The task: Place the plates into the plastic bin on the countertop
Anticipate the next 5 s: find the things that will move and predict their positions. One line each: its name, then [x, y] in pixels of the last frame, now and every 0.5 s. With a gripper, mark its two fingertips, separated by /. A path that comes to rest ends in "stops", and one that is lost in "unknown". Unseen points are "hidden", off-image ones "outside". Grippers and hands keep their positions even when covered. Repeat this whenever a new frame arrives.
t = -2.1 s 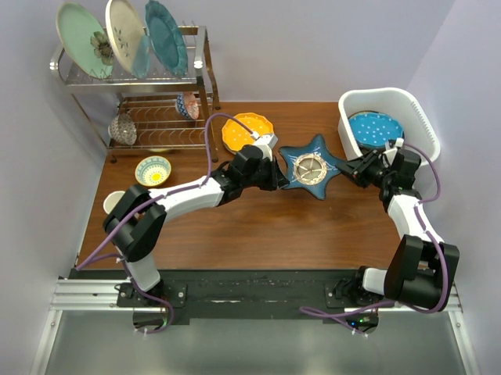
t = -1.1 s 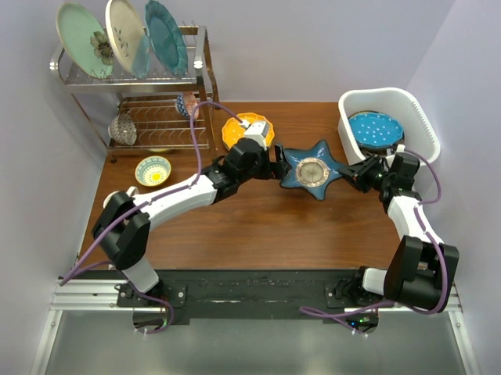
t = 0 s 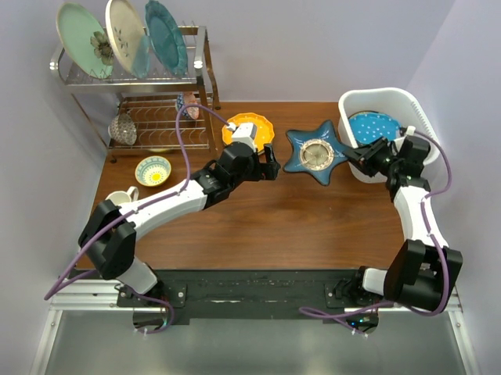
blue star-shaped dish: [316, 153] [330, 140] [345, 131] [361, 125] [374, 122] [380, 124] [381, 128] [380, 129] [375, 124] stops
robot's right gripper: [345, 152]/[346, 155] [356, 141]/[357, 144] [372, 129]/[373, 132] [392, 129]/[393, 133] [399, 132]/[399, 136] [405, 135]/[405, 139] [404, 141]/[404, 145] [404, 141]/[404, 146] [408, 123]/[407, 141] [408, 113]/[407, 133] [369, 105]/[374, 123]

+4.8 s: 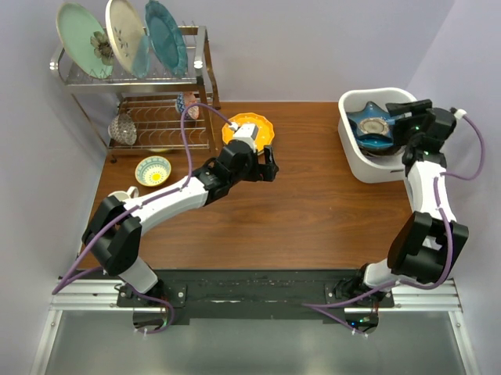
orange polka-dot plate: [247, 132] [247, 132] [247, 132] [247, 132] [248, 132] [251, 138] [256, 151] [262, 170] [267, 183] [270, 186] [274, 189]
mint green flower plate: [247, 135] [247, 135] [247, 135] [247, 135] [247, 135] [250, 141] [255, 154] [262, 173] [267, 187] [269, 189] [271, 190]
robot's left gripper: [252, 166]/[277, 168] [244, 171]/[269, 170] [238, 170]/[263, 169] [235, 169]/[260, 167] [233, 168]/[258, 166] [230, 170]/[256, 167] [228, 170]/[254, 167] [229, 174]/[254, 171] [231, 179]/[256, 177] stops
robot's right gripper: [389, 105]/[391, 124] [330, 110]/[341, 124] [282, 133]/[297, 142] [275, 141]/[287, 148] [266, 142]/[274, 147] [270, 144]/[271, 145] [276, 156]/[277, 157] [289, 183]/[290, 183] [292, 190]/[295, 190] [296, 192]/[297, 192] [301, 195]/[302, 195]

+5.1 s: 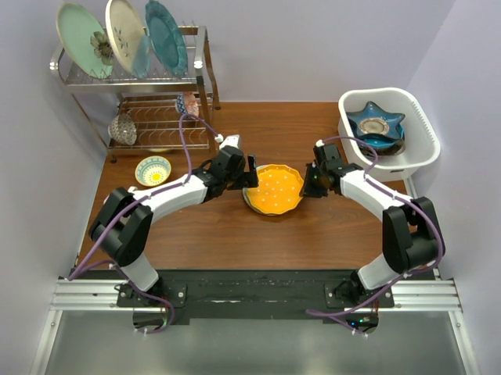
orange polka-dot plate: [275, 189] [279, 191] [283, 191] [291, 188] [286, 195] [285, 195] [285, 195] [287, 195] [289, 199] stops
robot's left gripper: [232, 181]/[256, 179] [229, 171]/[254, 169] [225, 164]/[251, 162] [235, 172]/[259, 170] [247, 187]/[267, 185] [246, 178]/[266, 177] [251, 183]/[269, 182] [261, 191]/[266, 190] [268, 188]/[268, 188] [264, 188]/[266, 188] [255, 184]/[273, 184]
robot's right gripper: [301, 194]/[302, 194] [305, 190]/[306, 190] [310, 188]/[311, 188] [315, 188]/[316, 189] [312, 196]/[313, 197] [312, 197]/[312, 197] [311, 198]/[312, 198] [312, 200]/[313, 200] [306, 202]/[315, 206] [307, 200]/[309, 201] [311, 201]/[313, 203]

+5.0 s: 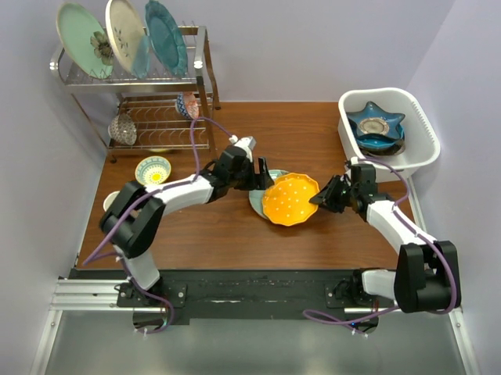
orange polka-dot plate: [291, 199] [294, 196] [293, 187] [294, 165] [306, 146] [322, 129] [343, 118] [363, 109] [376, 112] [381, 116] [379, 119]
robot's left gripper: [254, 182]/[273, 183] [242, 163]/[264, 163] [238, 162]/[262, 161] [237, 160]/[261, 160] [235, 162]/[259, 161] [235, 165]/[260, 165] [237, 168]/[261, 168] [240, 169]/[263, 169] [243, 169]/[266, 170] [245, 171]/[268, 172] [246, 171]/[269, 172]
robot's right gripper: [311, 201]/[313, 203] [314, 197]/[317, 198] [314, 188]/[316, 189] [316, 167]/[319, 168] [326, 151]/[328, 153] [344, 131]/[346, 134] [357, 128]/[358, 131] [379, 122]/[379, 125] [389, 125]/[390, 129] [395, 130]/[395, 134] [392, 134]/[392, 140]

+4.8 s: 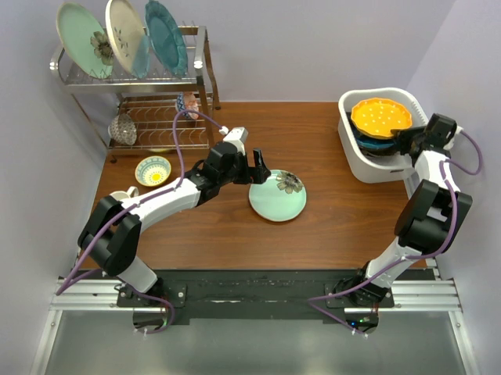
robot's left gripper: [246, 171]/[269, 173] [246, 171]/[269, 172] [246, 169]/[269, 170] [242, 170]/[265, 172] [234, 180]/[258, 181] [232, 189]/[254, 190] [241, 193]/[255, 194] [247, 190]/[258, 191] [248, 190]/[259, 191] [247, 190]/[260, 190] [238, 190]/[256, 190]
robot's right gripper: [394, 132]/[394, 135] [392, 127]/[393, 141] [387, 135]/[388, 153] [387, 123]/[389, 141] [346, 129]/[355, 143] [314, 161]/[327, 171] [305, 190]/[318, 198] [298, 196]/[308, 203] [295, 200]/[296, 201] stops

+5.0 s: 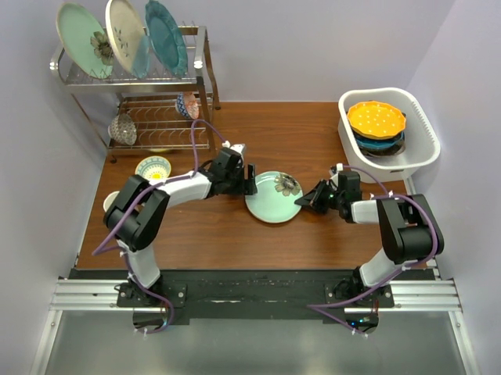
mint green flower plate: [274, 197] [277, 199] [281, 201] [282, 188] [289, 169] [305, 148] [320, 133] [337, 121] [353, 113] [373, 115] [386, 117]
robot's left gripper: [237, 189]/[256, 190] [230, 170]/[253, 171] [230, 168]/[252, 168] [230, 166]/[253, 167] [230, 166]/[252, 167] [230, 166]/[252, 167] [230, 166]/[252, 167] [231, 167]/[253, 168] [233, 171]/[255, 172] stops
robot's right gripper: [296, 203]/[296, 203] [298, 203]/[298, 204] [303, 205]/[303, 205] [305, 193]/[305, 193] [309, 177]/[309, 177] [328, 158]/[328, 158] [344, 142]/[344, 142] [357, 136]/[357, 136] [372, 128]/[372, 129] [393, 131]/[393, 131] [396, 135]/[396, 135]

